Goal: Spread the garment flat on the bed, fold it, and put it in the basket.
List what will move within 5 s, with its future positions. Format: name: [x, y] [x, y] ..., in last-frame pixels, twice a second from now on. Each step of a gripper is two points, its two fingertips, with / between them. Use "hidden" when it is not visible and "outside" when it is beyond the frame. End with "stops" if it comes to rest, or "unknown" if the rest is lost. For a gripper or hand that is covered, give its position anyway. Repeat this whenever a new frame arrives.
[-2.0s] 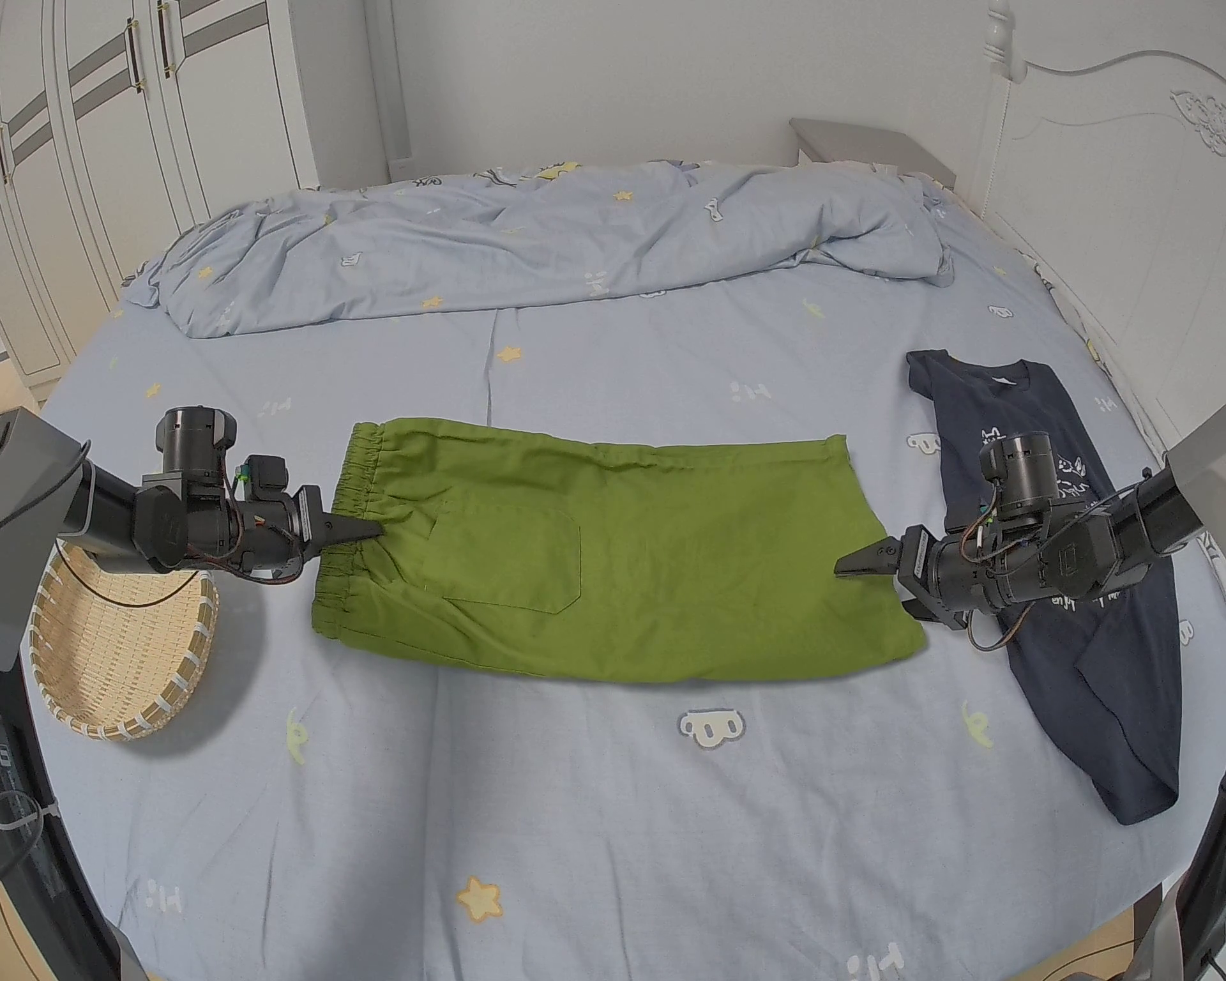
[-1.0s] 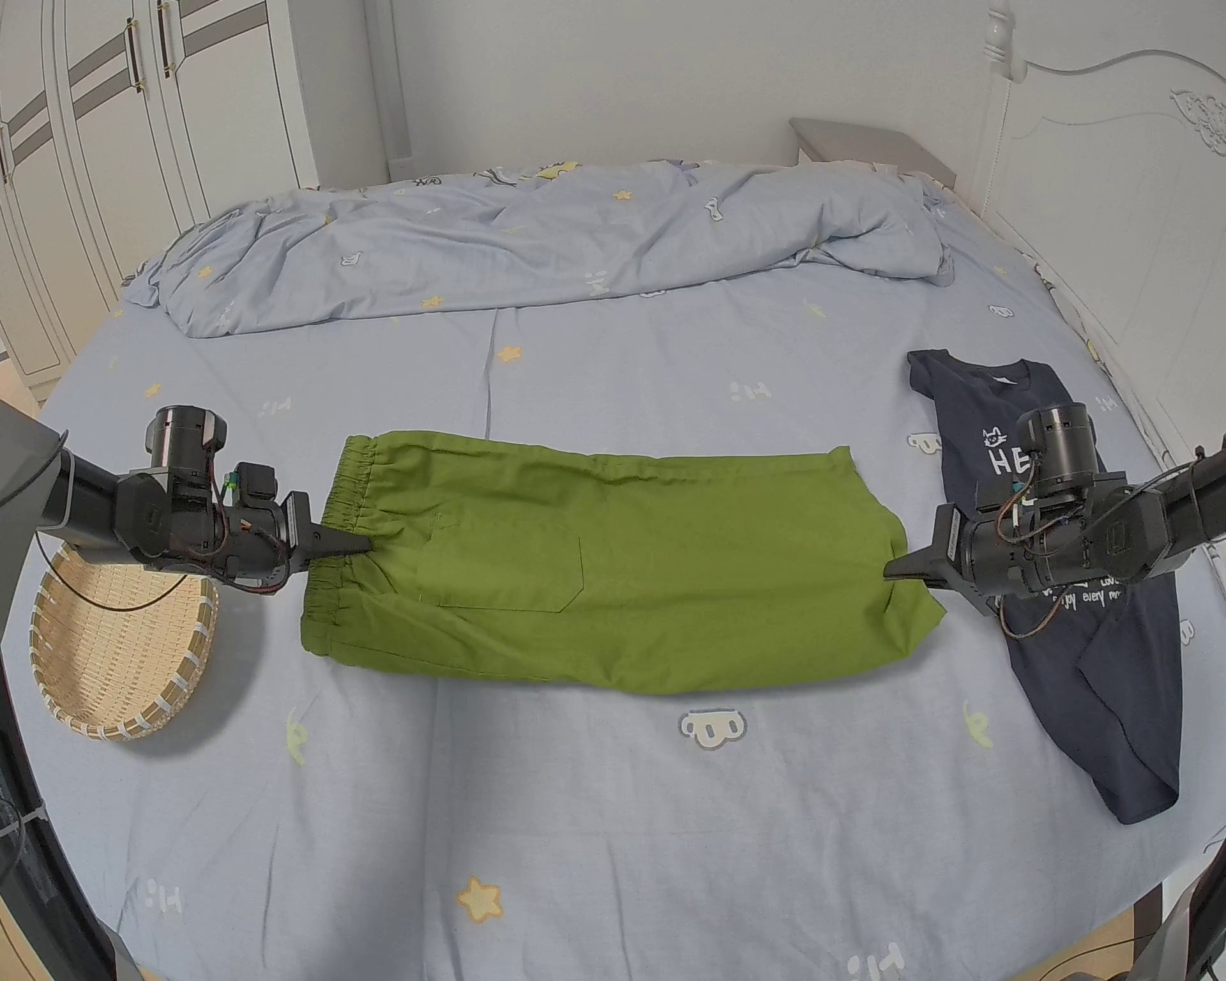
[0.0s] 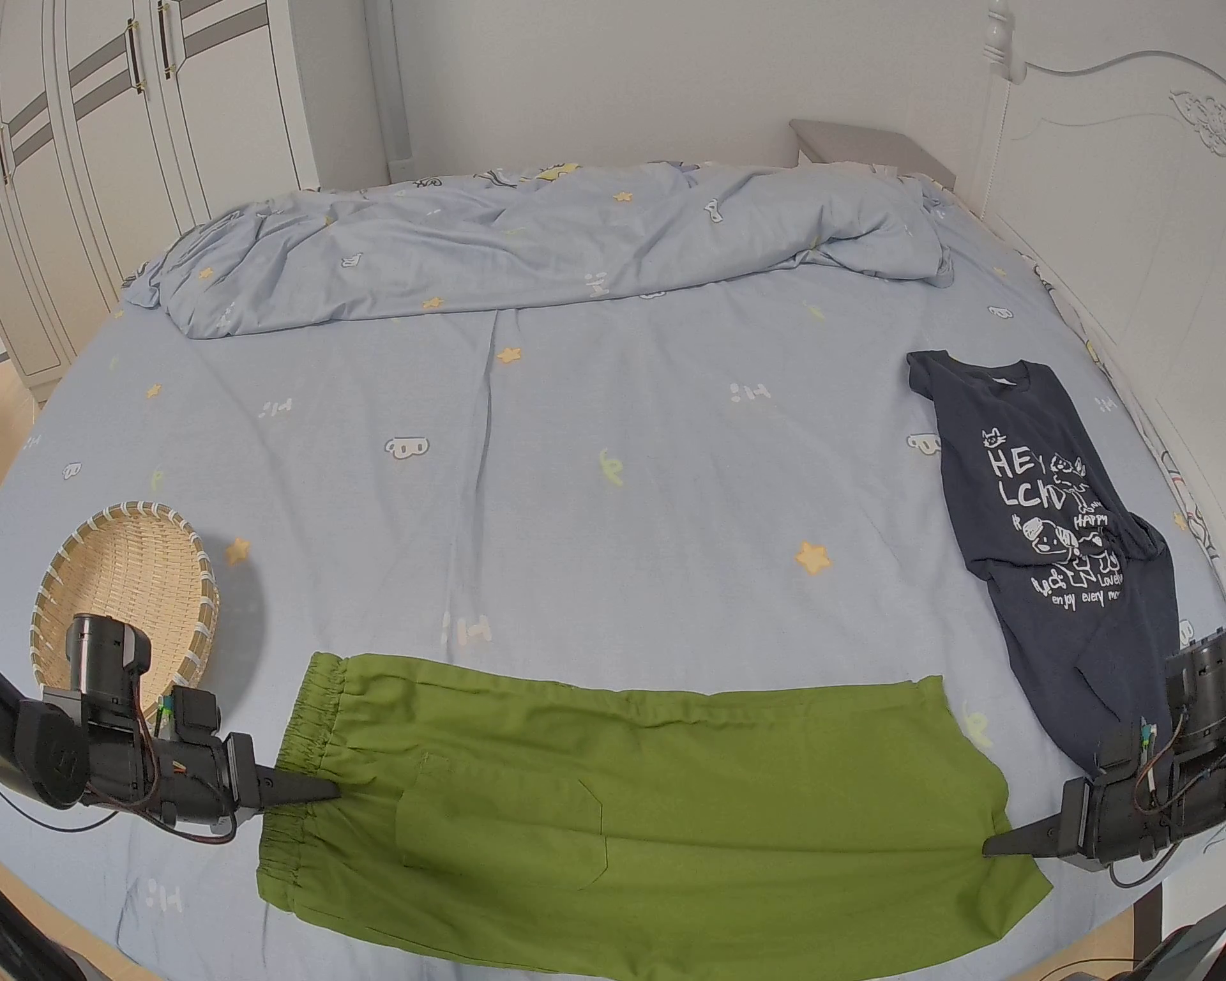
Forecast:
green shorts: [647, 828] [609, 821] [538, 805] [470, 781] [459, 778] [506, 773] [552, 793] [595, 819] [626, 830] stops
robot's left gripper: [323, 788]/[330, 784] [316, 788]/[323, 784] [225, 726]/[232, 723] [152, 685]/[159, 680] [161, 660]/[173, 654] [308, 657]/[328, 651] [520, 675]/[544, 661] [570, 701]/[599, 684] [588, 719]/[721, 622] [440, 766]/[536, 726] [420, 828]/[485, 822]
robot's right gripper: [991, 845]/[995, 847] [971, 846]/[1018, 863] [975, 839]/[1022, 859] stops

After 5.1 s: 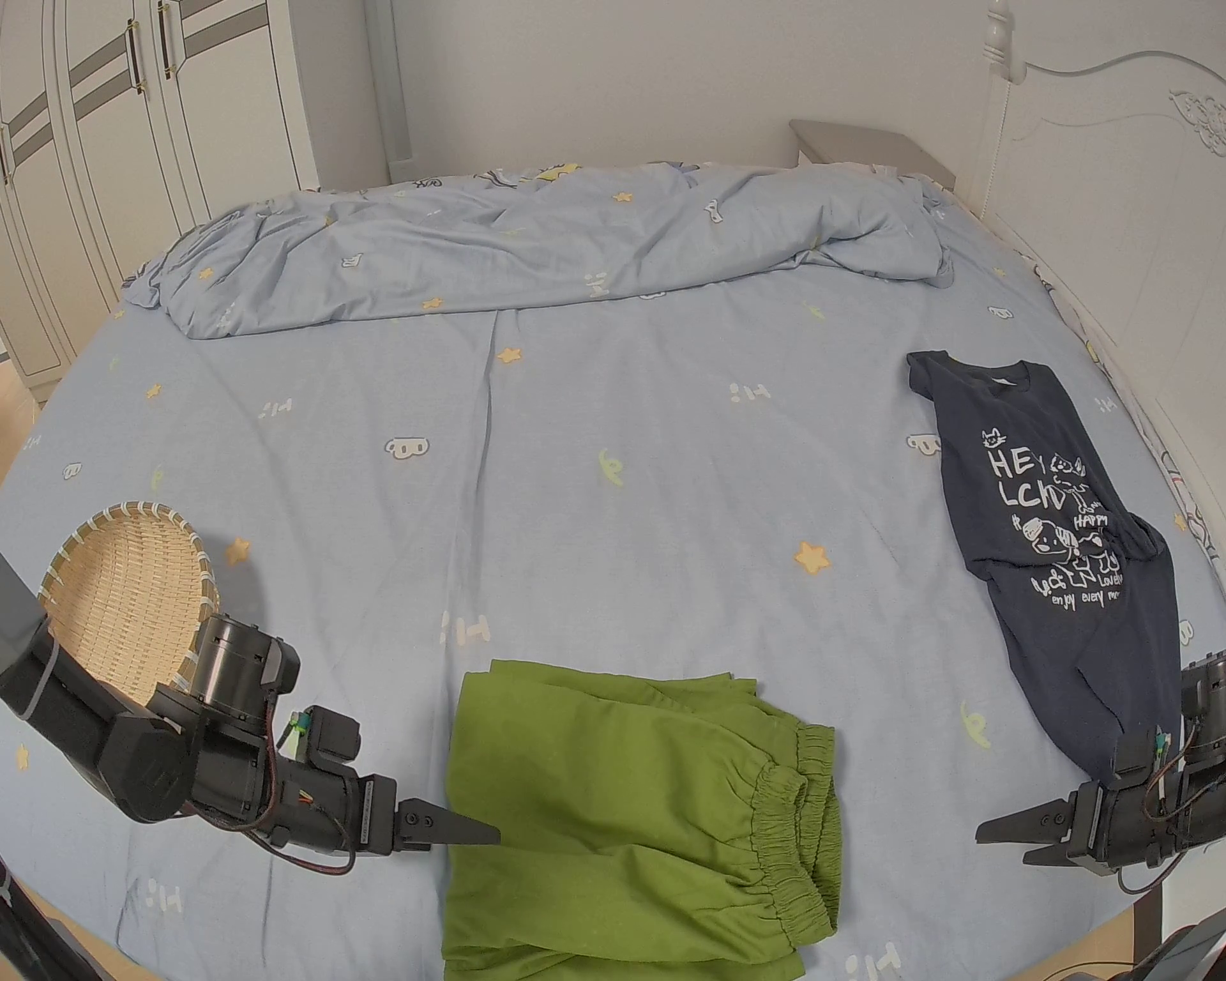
green shorts: [632, 832] [632, 832] [632, 832] [635, 832] [638, 834] [642, 839] [646, 843] [508, 817] [379, 770] [388, 782] [394, 782]
robot's left gripper: [428, 836]/[495, 832] [440, 837]/[508, 834] [448, 842]/[520, 843] [489, 831]/[561, 834] [540, 841]/[615, 833] [565, 847]/[642, 835] [573, 863]/[583, 864] [486, 861]/[496, 862] [348, 769]/[358, 769] [350, 779]/[359, 780] [361, 797]/[371, 798]

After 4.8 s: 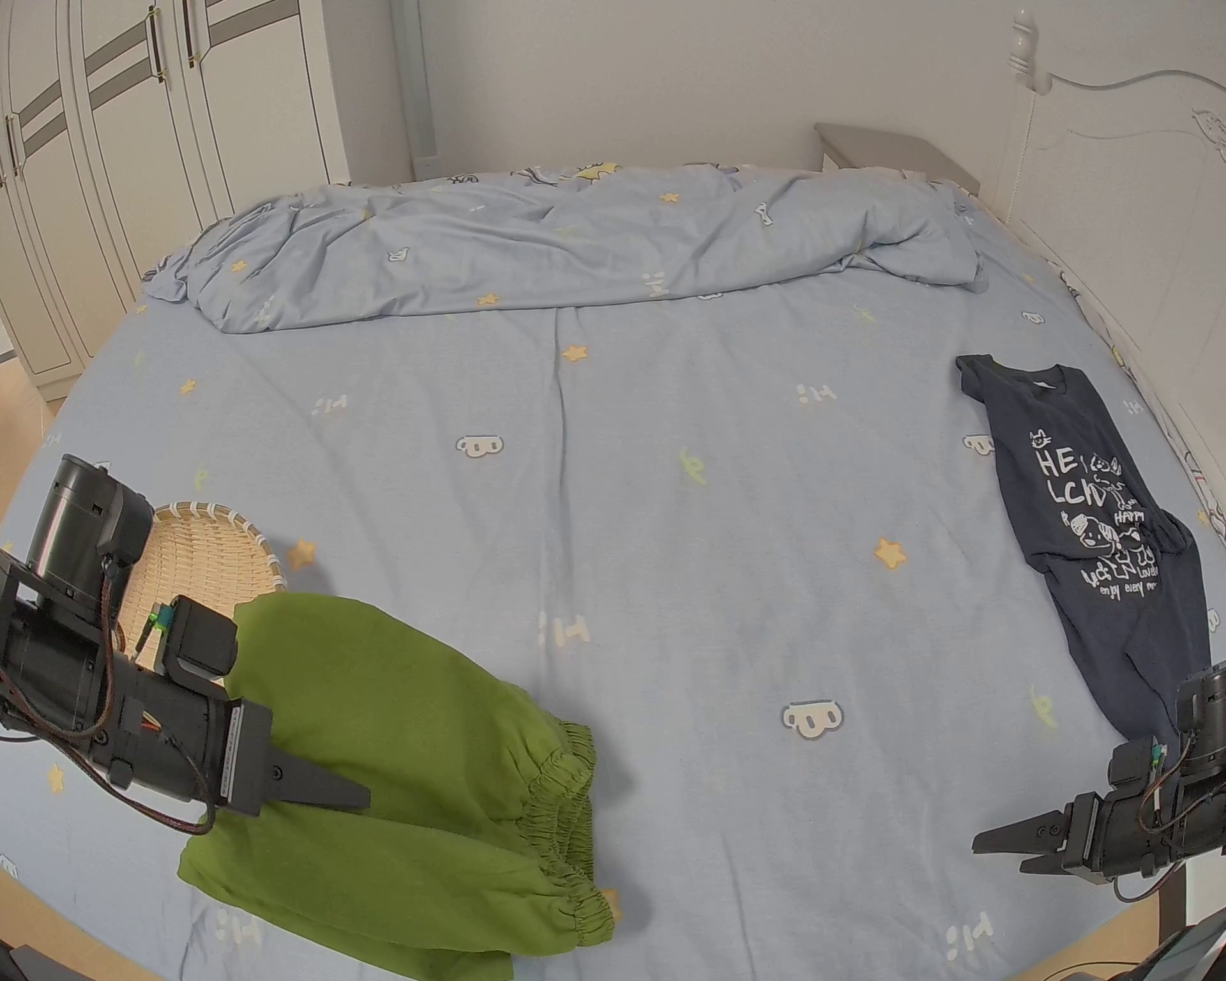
green shorts: [393, 789] [395, 771] [380, 735] [254, 573] [272, 546] [277, 572] [272, 590] stops
robot's left gripper: [357, 790]/[366, 791] [380, 825]/[390, 828] [343, 753]/[355, 763] [173, 557]/[183, 564] [219, 476]/[227, 475] [207, 575]/[213, 571] [191, 610]/[237, 581] [136, 548]/[196, 529] [84, 578]/[148, 603] [88, 849]/[180, 977] [74, 861]/[169, 926]
robot's right gripper: [977, 844]/[1022, 865] [977, 842]/[1023, 863] [978, 840]/[1024, 861] [978, 841]/[1024, 861] [979, 840]/[1025, 861] [979, 841]/[1025, 861] [981, 839]/[1026, 858] [984, 837]/[1029, 855] [1049, 811]/[1093, 784] [1112, 859]/[1166, 793] [1126, 840]/[1194, 787]

